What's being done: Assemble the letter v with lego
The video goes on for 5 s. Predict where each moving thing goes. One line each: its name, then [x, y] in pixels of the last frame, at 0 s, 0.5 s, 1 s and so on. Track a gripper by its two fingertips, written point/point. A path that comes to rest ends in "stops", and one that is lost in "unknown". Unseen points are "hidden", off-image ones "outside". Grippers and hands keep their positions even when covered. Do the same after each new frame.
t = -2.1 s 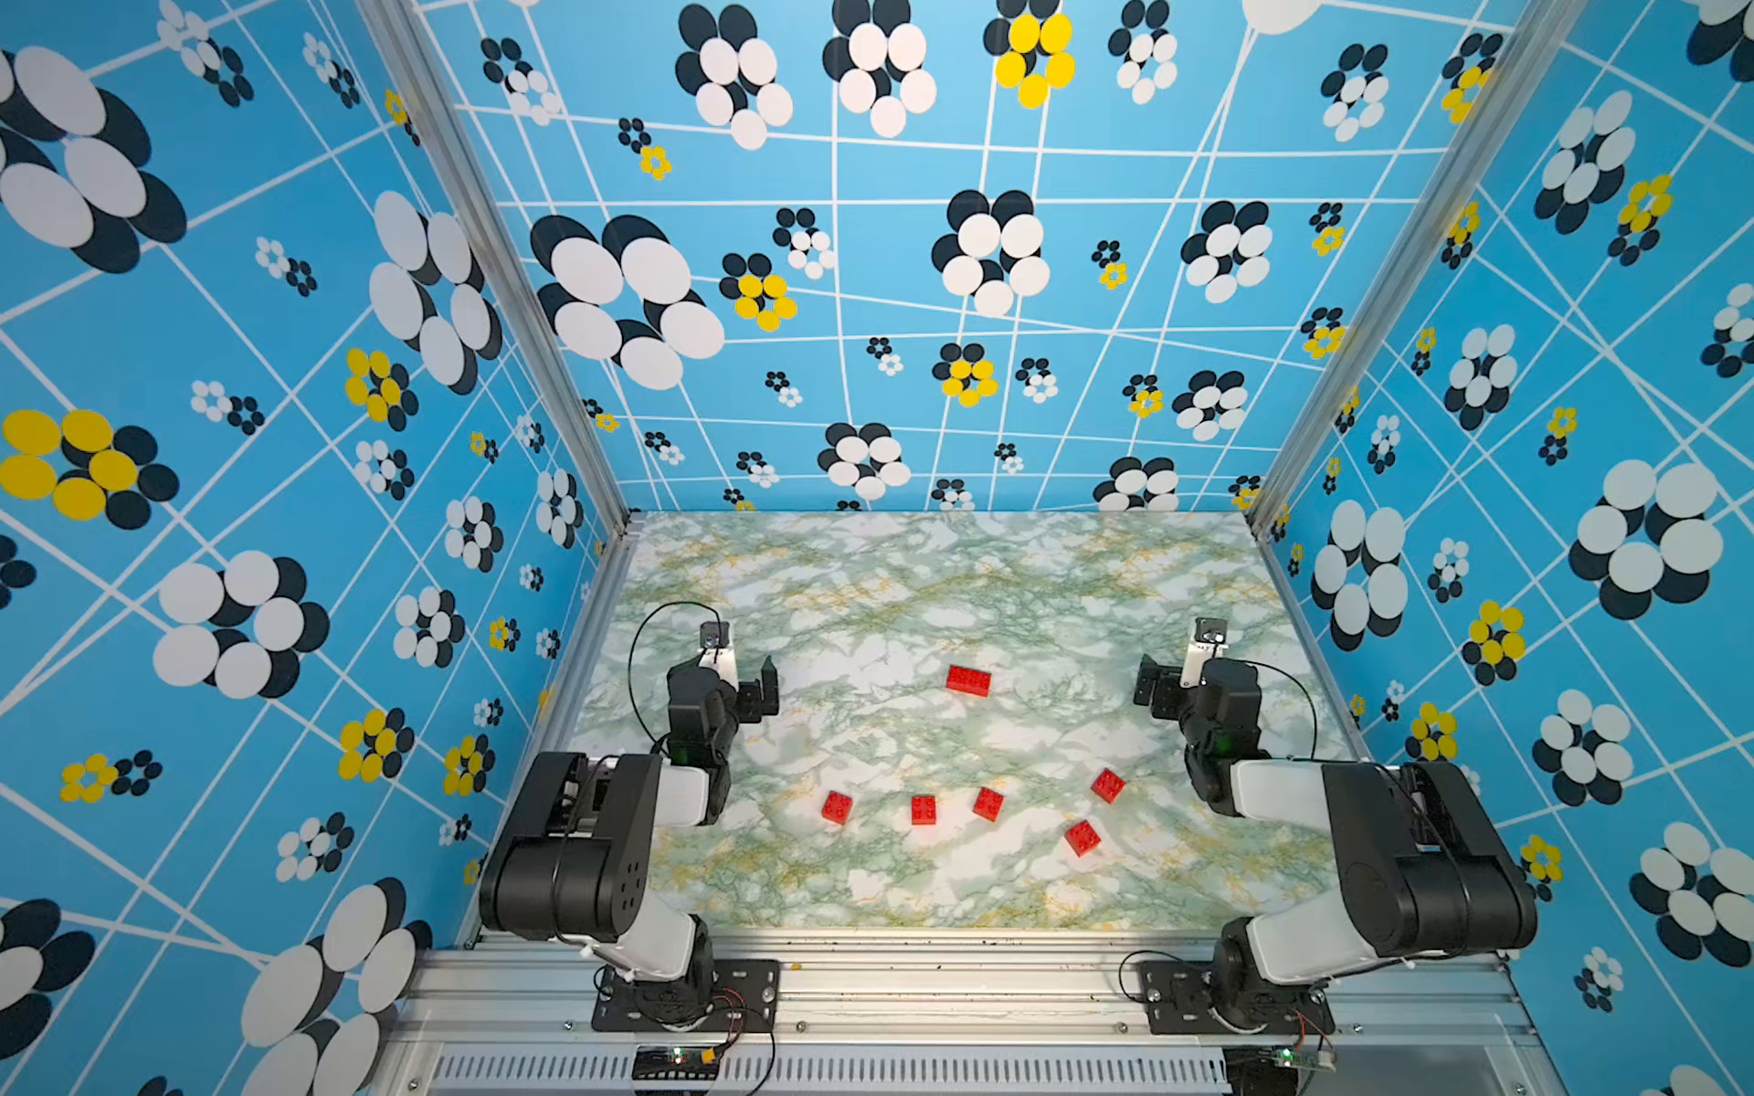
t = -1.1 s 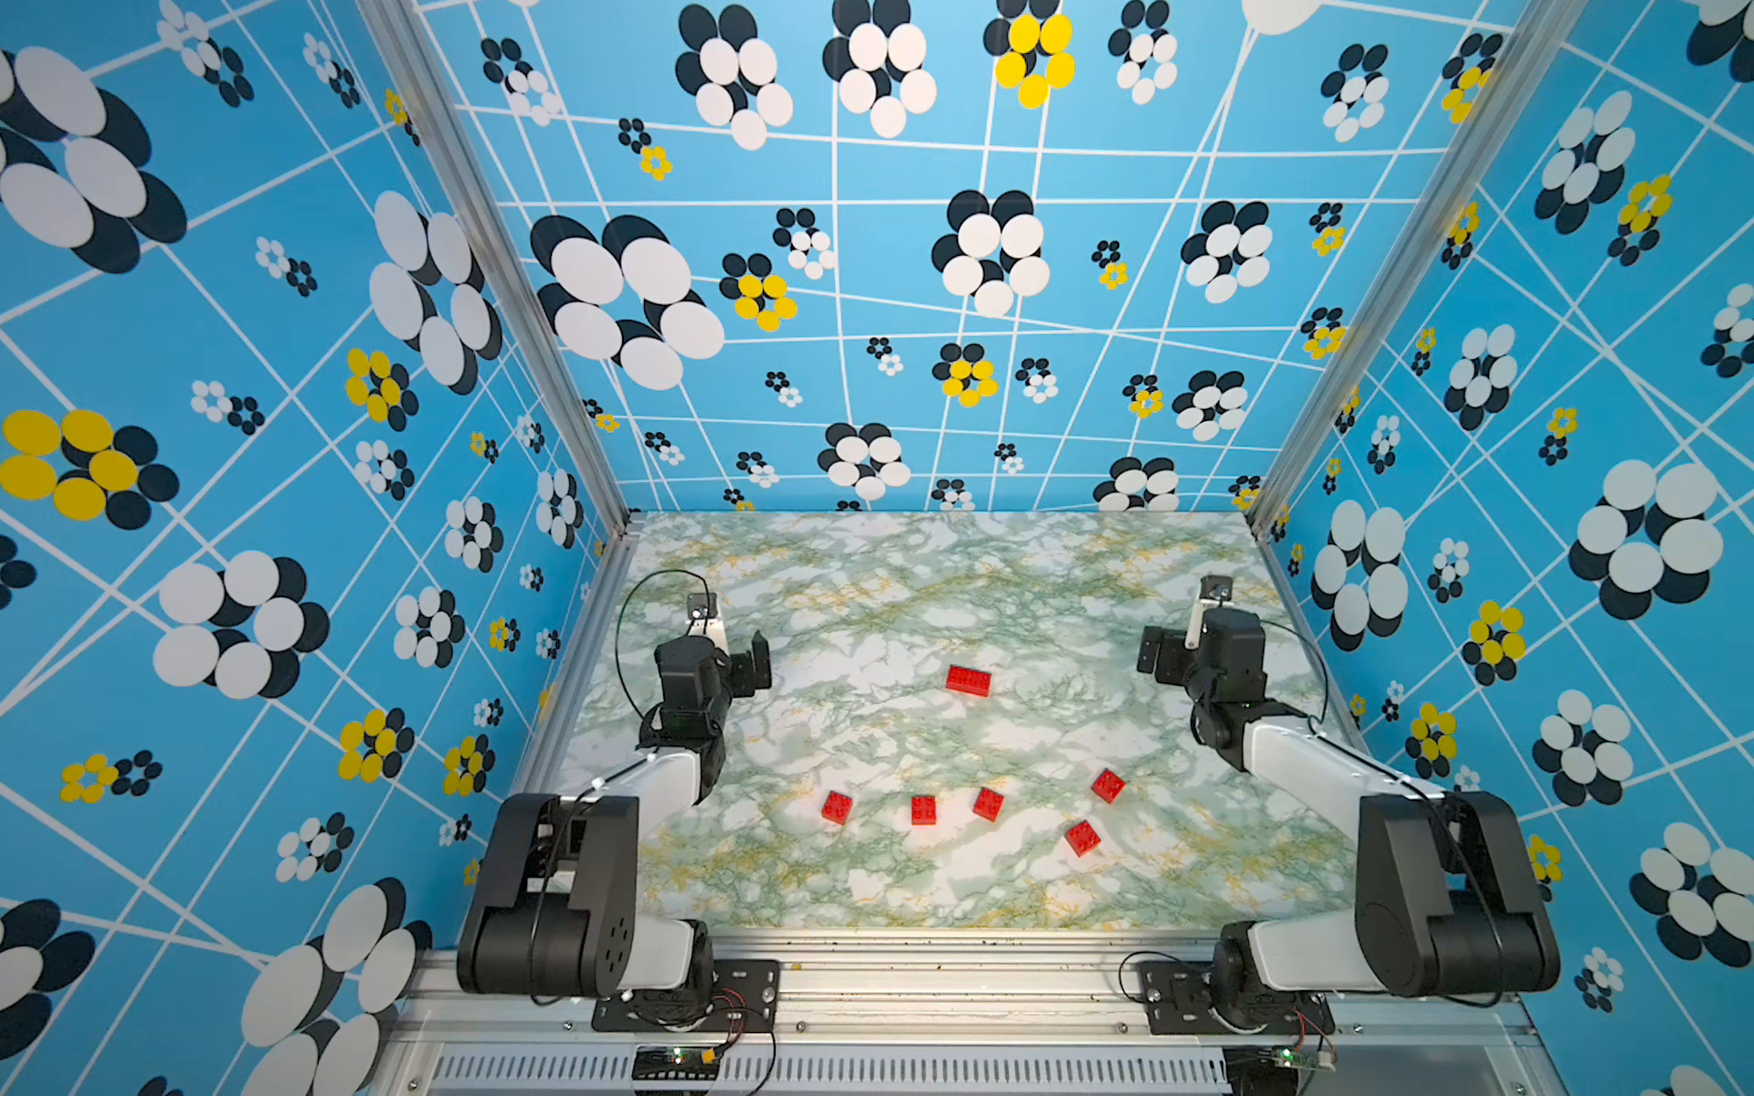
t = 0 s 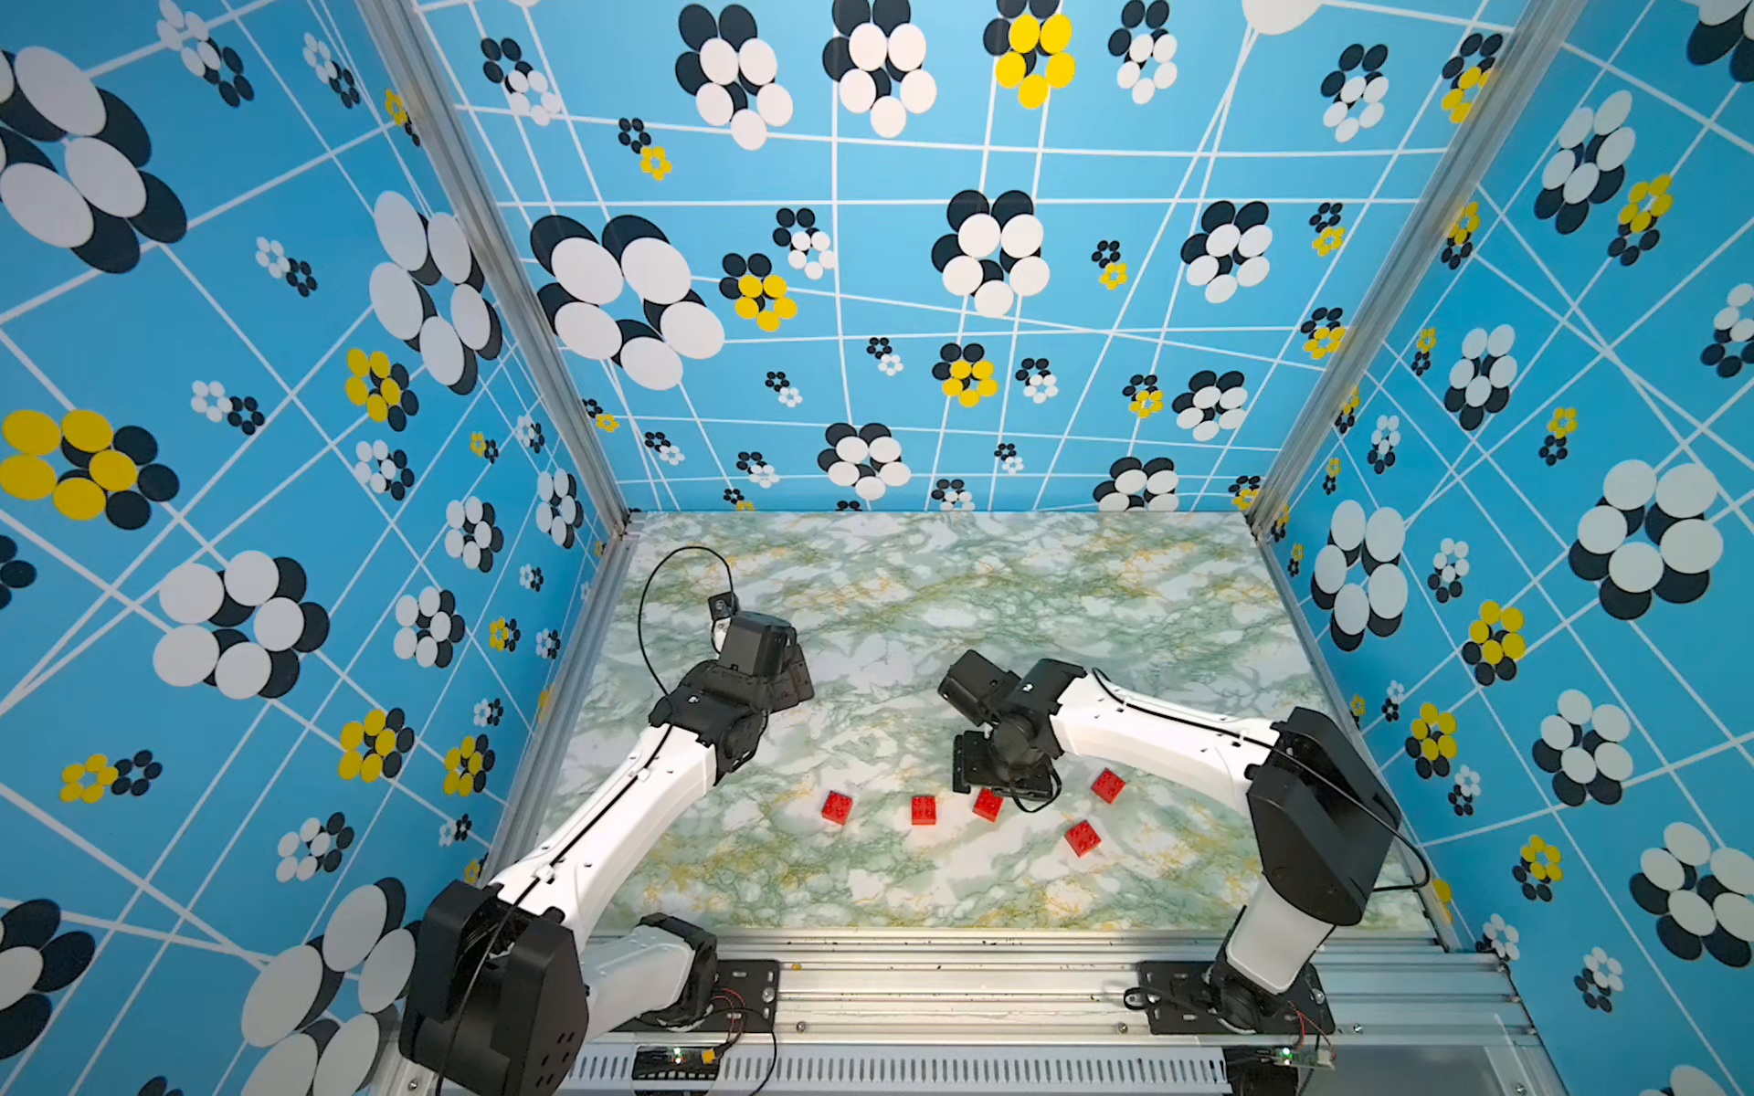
long red lego brick: hidden [968, 680] hidden hidden [968, 680] [968, 680] [968, 680] [968, 680] [969, 687] [974, 707] [975, 721]
small red lego brick: [987, 803] [987, 803] [984, 783] [973, 730] stops
robot's right gripper: [963, 786]/[1016, 791] [971, 795]/[1003, 804] [972, 782]/[995, 786] [961, 726]/[983, 727] [947, 725]/[1001, 726] [939, 662]/[1001, 670] [945, 676]/[994, 682] [946, 677]/[991, 683] [955, 682]/[996, 686] [952, 707]/[996, 705] [952, 720]/[995, 718]

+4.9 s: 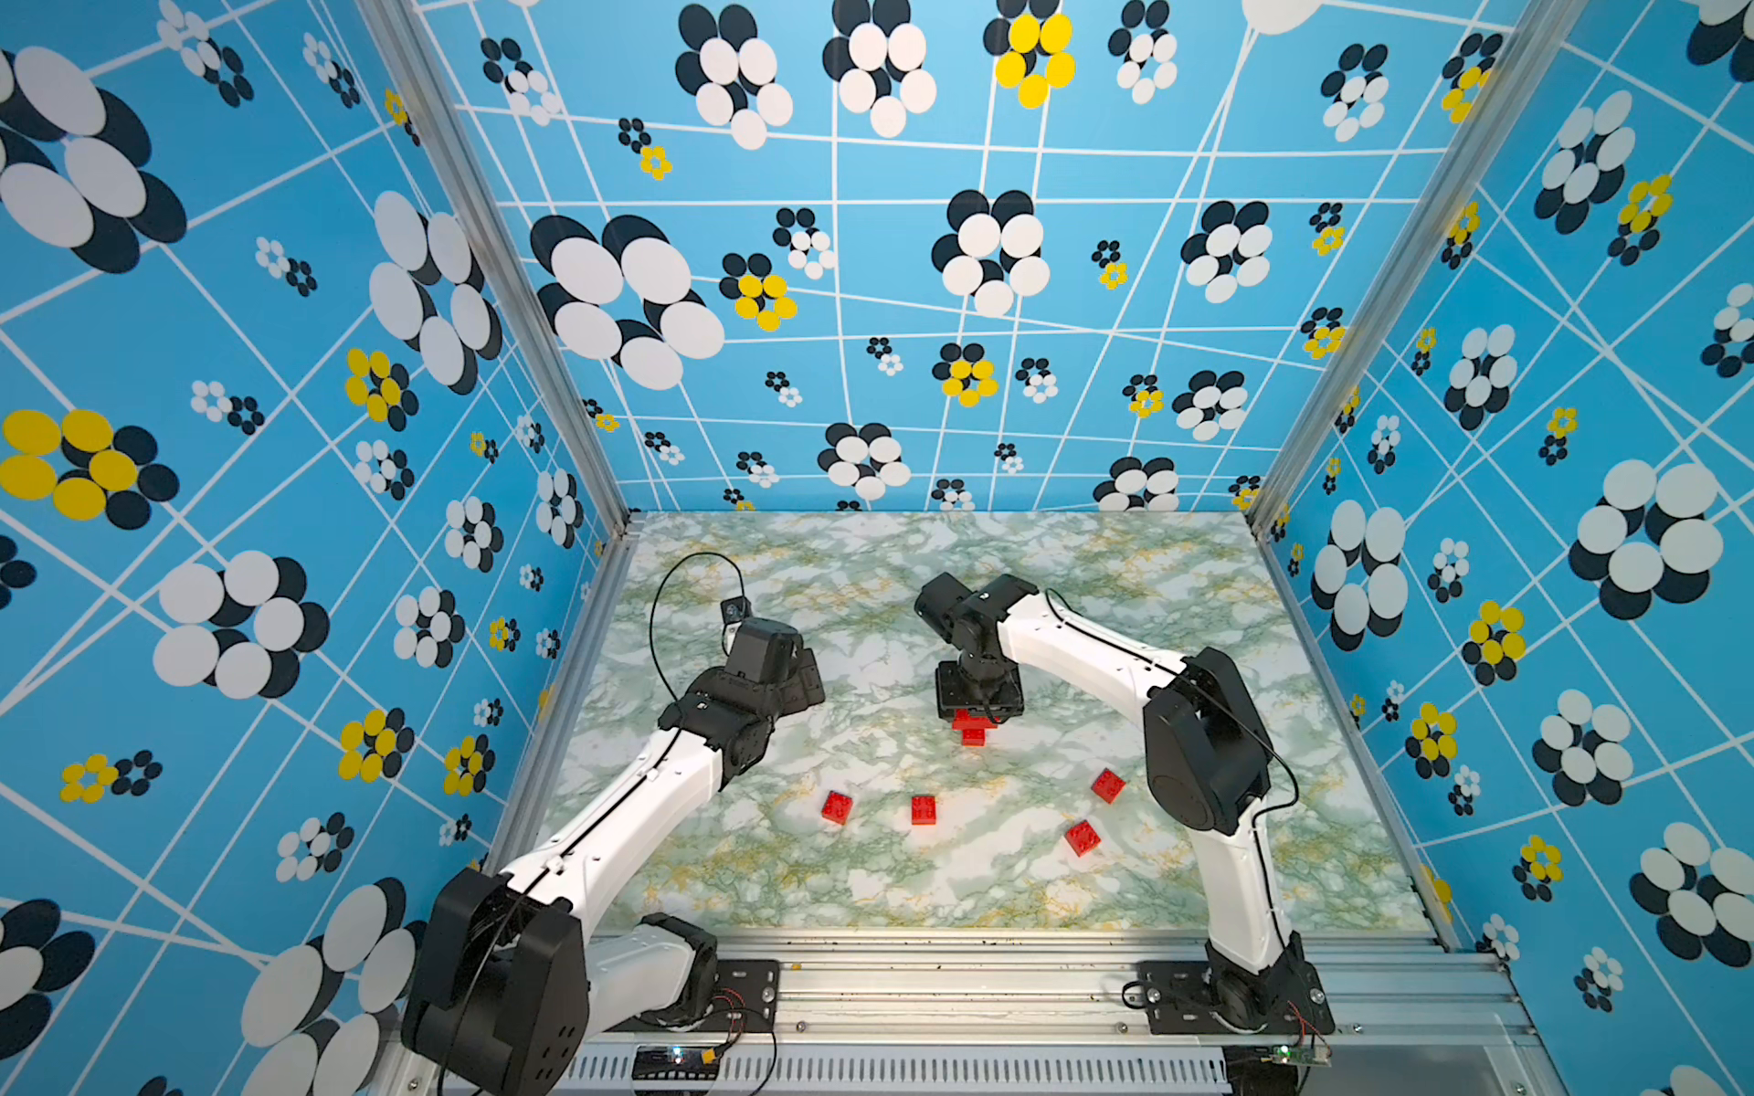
robot's left gripper: [736, 684]/[804, 666] [738, 684]/[806, 667] [738, 686]/[806, 669] [739, 686]/[807, 669] [739, 686]/[808, 669] [740, 686]/[808, 669] [746, 688]/[815, 672] [792, 693]/[855, 674] [921, 712]/[946, 697] [944, 735]/[963, 719] [953, 738]/[969, 724]
robot's right gripper: [952, 717]/[996, 716] [952, 724]/[995, 723] [951, 725]/[994, 724] [949, 727]/[992, 727] [955, 728]/[998, 727] [954, 730]/[998, 729] [954, 729]/[997, 729] [963, 720]/[1024, 722] [1053, 744]/[1109, 765] stops

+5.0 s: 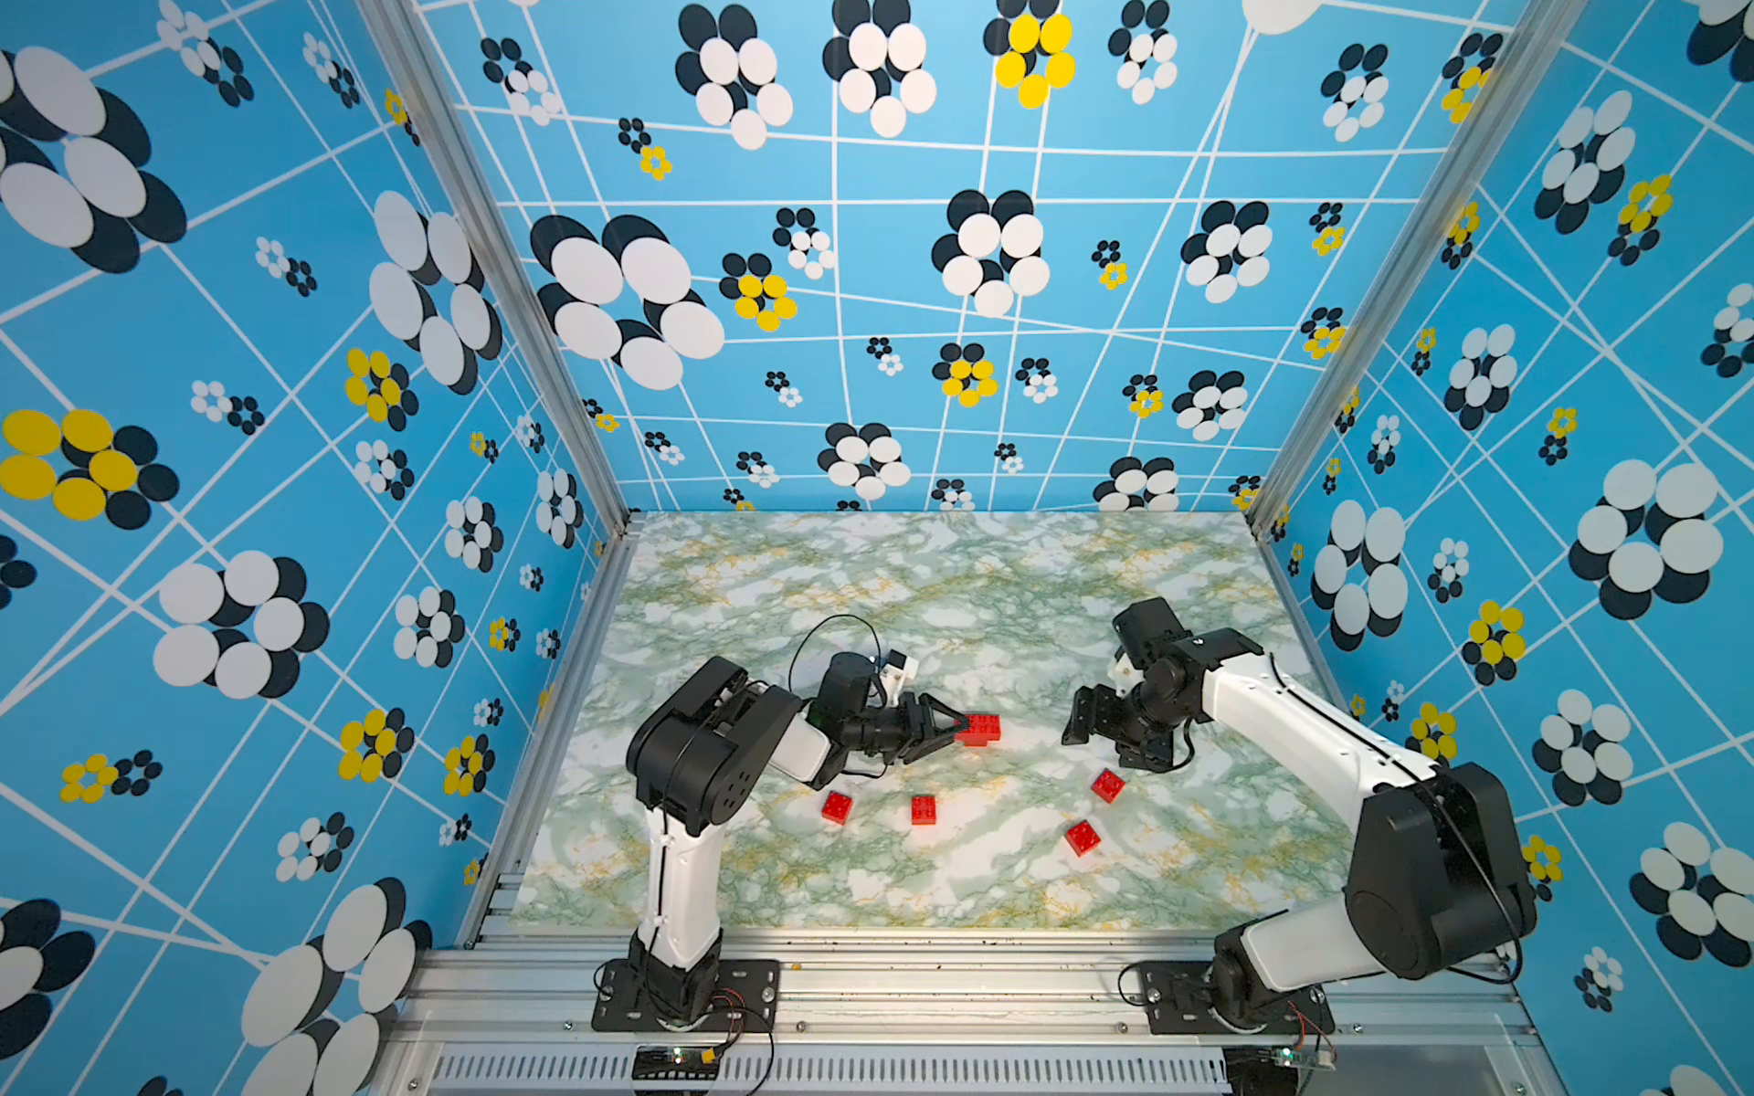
small red lego brick: [1107, 784] [1107, 784] [1107, 784] [1107, 784] [1102, 780] [1094, 775] [1088, 773] [1088, 773] [1086, 771] [1063, 751] [1061, 751]
robot's right gripper: [1065, 741]/[1119, 762] [1075, 752]/[1128, 768] [1094, 776]/[1141, 781] [1092, 772]/[1135, 791] [1093, 776]/[1128, 793] [1090, 766]/[1116, 774] [1063, 749]/[1100, 753] [1076, 771]/[1114, 771] [1077, 775]/[1102, 774] [1046, 753]/[1080, 752] [1082, 817]/[1124, 813]

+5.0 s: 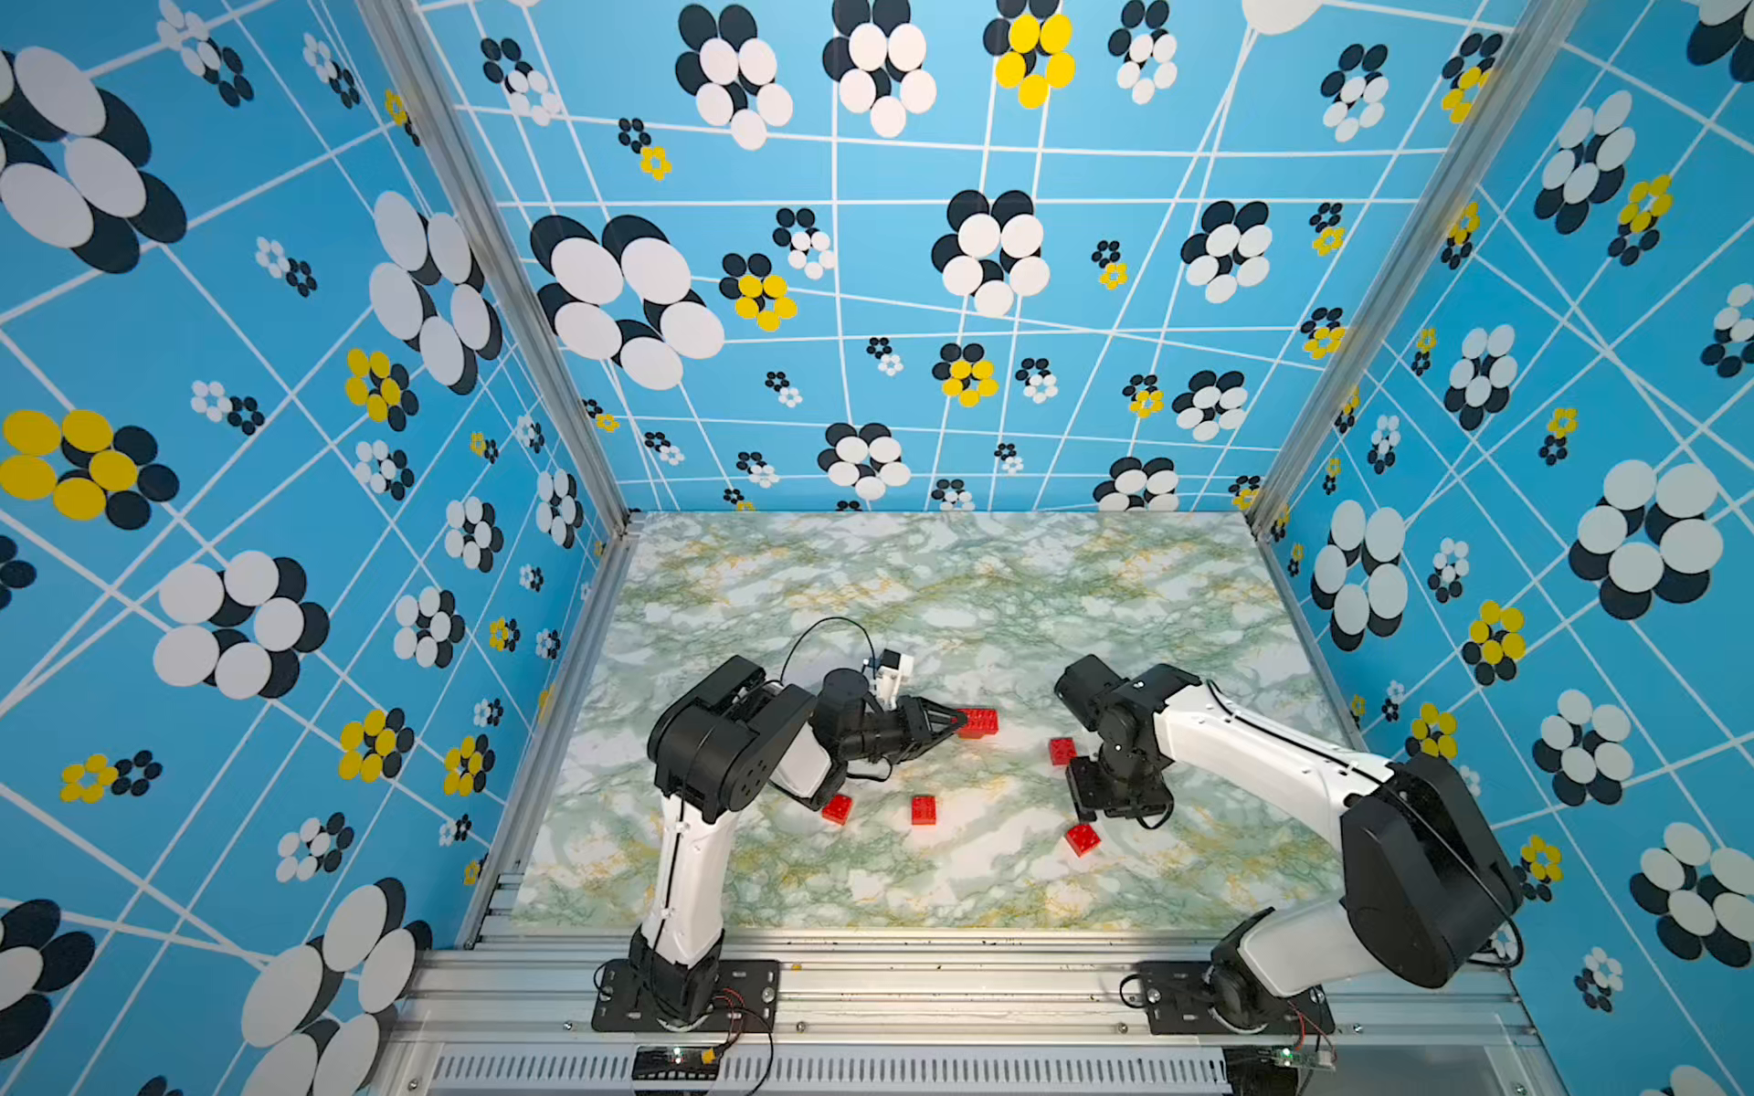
small red lego brick: [1083, 836] [1083, 836] [1083, 836] [1083, 836] hidden [1082, 750] stops
robot's right gripper: [1082, 817]/[1124, 813] [1070, 837]/[1106, 832] [1072, 844]/[1102, 840] [1072, 843]/[1097, 840] [1086, 782]/[1110, 783] [1071, 756]/[1094, 756] stops

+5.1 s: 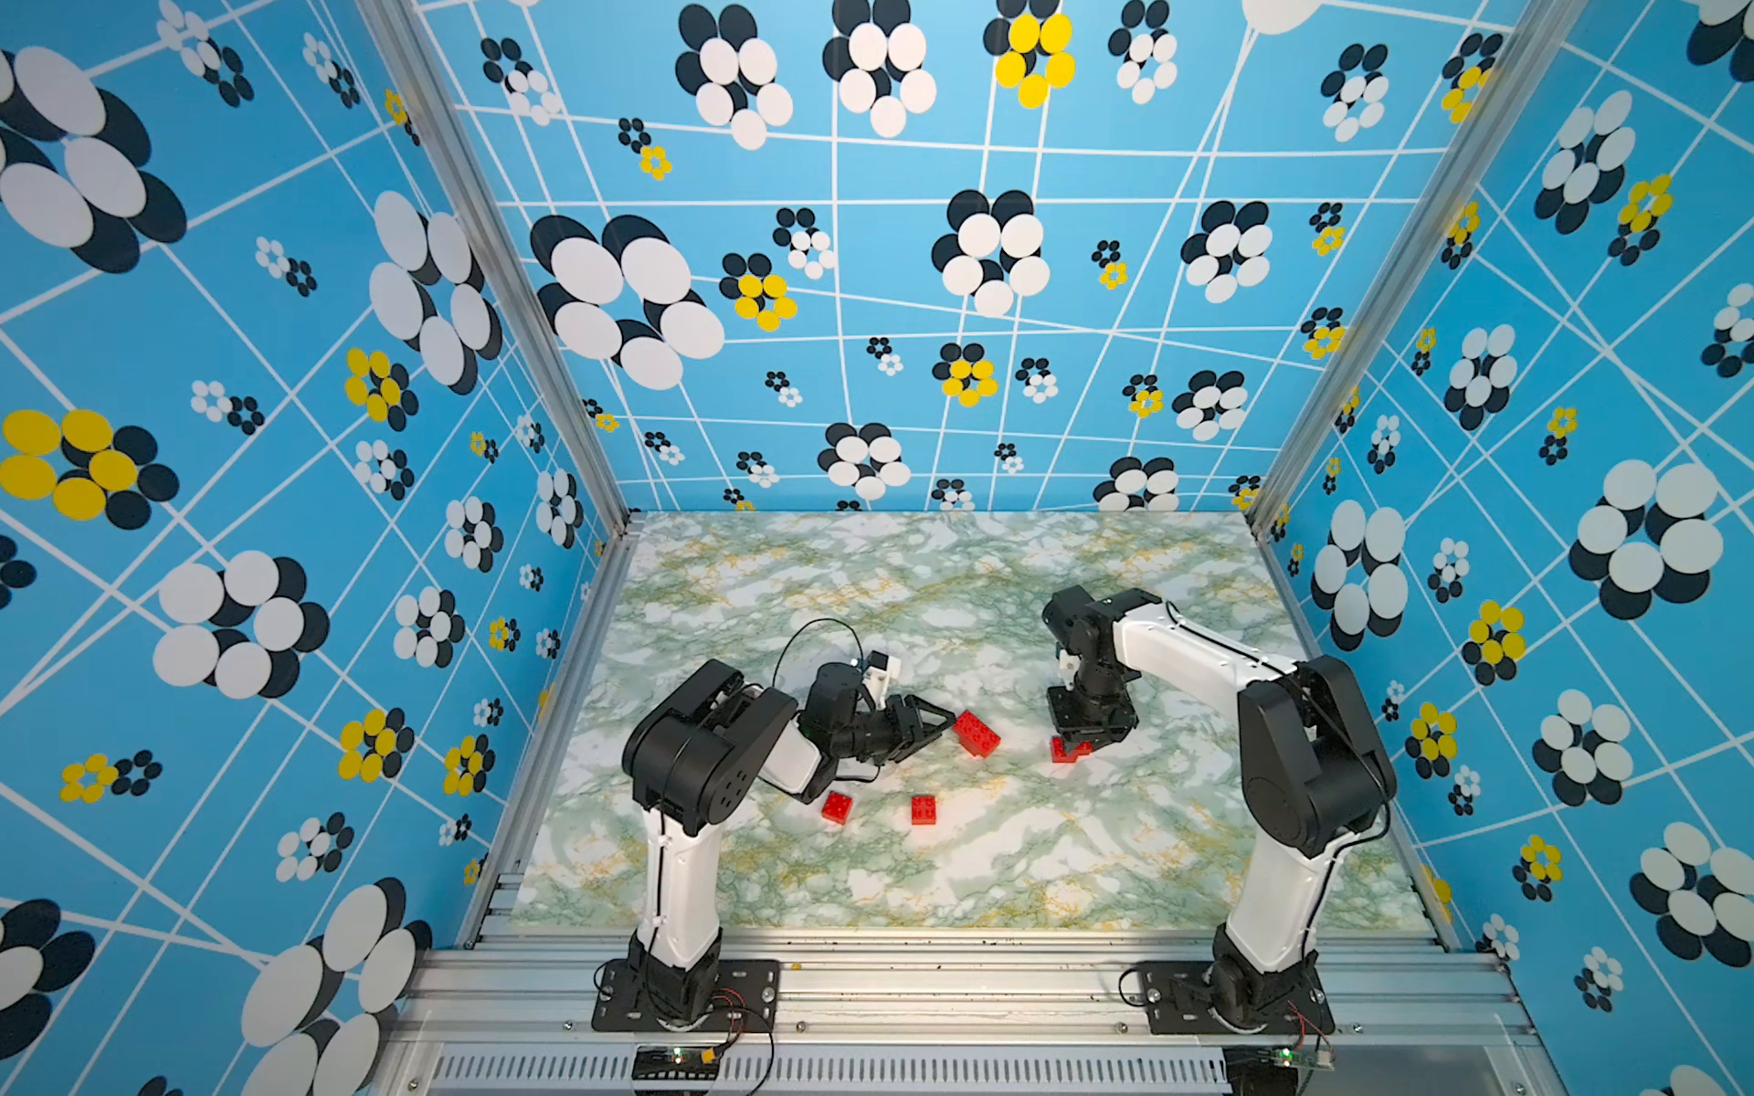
robot's left gripper: [940, 731]/[954, 719] [940, 732]/[954, 720] [938, 732]/[954, 718] [912, 704]/[928, 690] [899, 707]/[916, 692] [898, 708]/[915, 693] [910, 716]/[928, 702] [936, 737]/[955, 721] [949, 732]/[967, 717] stops
robot's right gripper: [1067, 750]/[1090, 749] [1073, 752]/[1096, 752] [1059, 737]/[1110, 736] [996, 743]/[1039, 717] [978, 759]/[1019, 730] [988, 751]/[1028, 721] [995, 737]/[1035, 708] [1057, 735]/[1108, 726] [1063, 749]/[1112, 745] [1064, 750]/[1108, 748] [1060, 754]/[1098, 753]

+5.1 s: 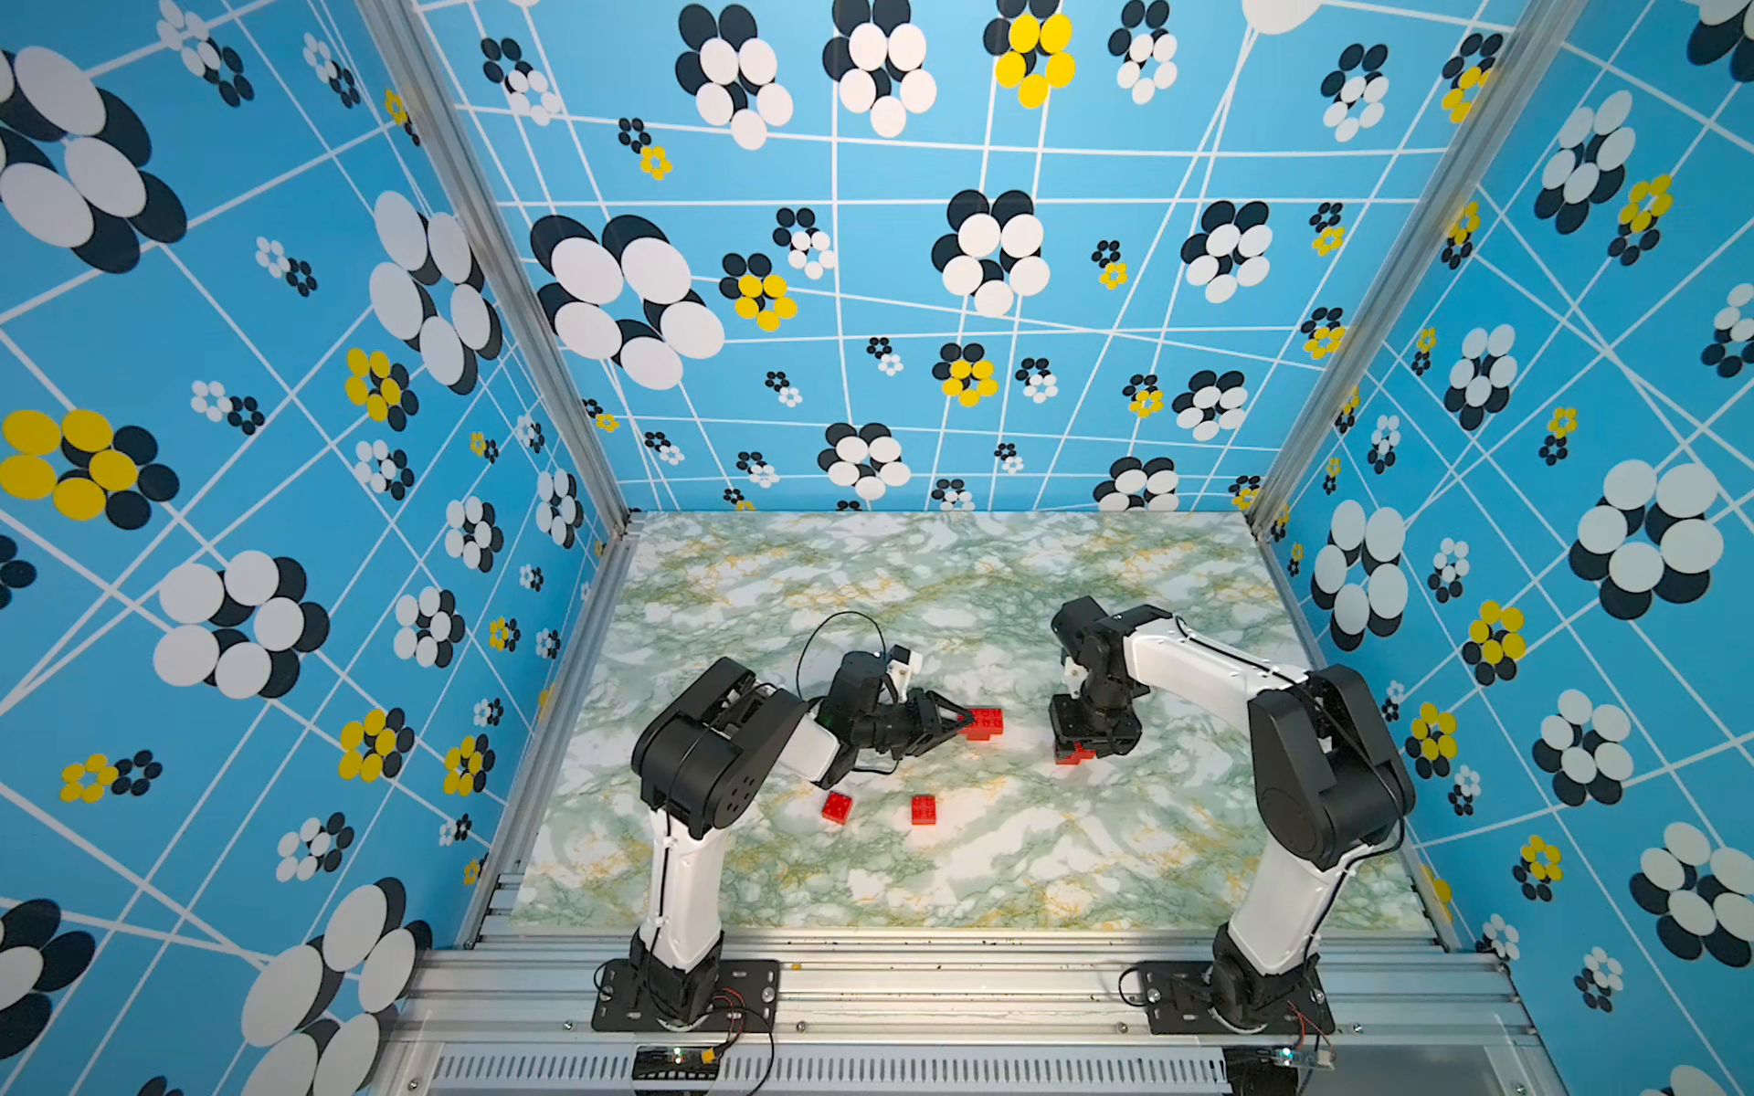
robot's right gripper: [1060, 756]/[1096, 754] [1059, 757]/[1094, 756] [1058, 754]/[1091, 753] [1055, 746]/[1092, 746] [1074, 706]/[1102, 706] [1080, 721]/[1099, 720] [1093, 755]/[1127, 754] [1067, 756]/[1117, 755] [1053, 762]/[1097, 765] stops

